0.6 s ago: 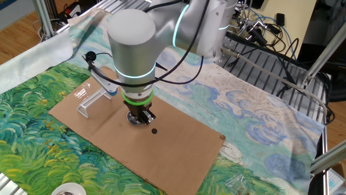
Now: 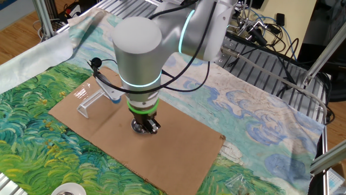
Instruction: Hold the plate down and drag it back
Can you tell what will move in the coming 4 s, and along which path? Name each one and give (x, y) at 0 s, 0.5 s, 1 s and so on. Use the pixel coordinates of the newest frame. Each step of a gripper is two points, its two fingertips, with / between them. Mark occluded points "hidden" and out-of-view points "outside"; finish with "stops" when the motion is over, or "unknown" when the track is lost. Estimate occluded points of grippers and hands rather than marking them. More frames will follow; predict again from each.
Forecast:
small steel dish: (142, 125) (147, 129) (150, 132) stops
gripper: (146, 128)/(146, 128) (153, 134)/(153, 134) (156, 135)/(156, 135) (158, 135)/(158, 135) (154, 130)/(154, 130) (145, 119)/(144, 118) (141, 114)/(134, 108) stops

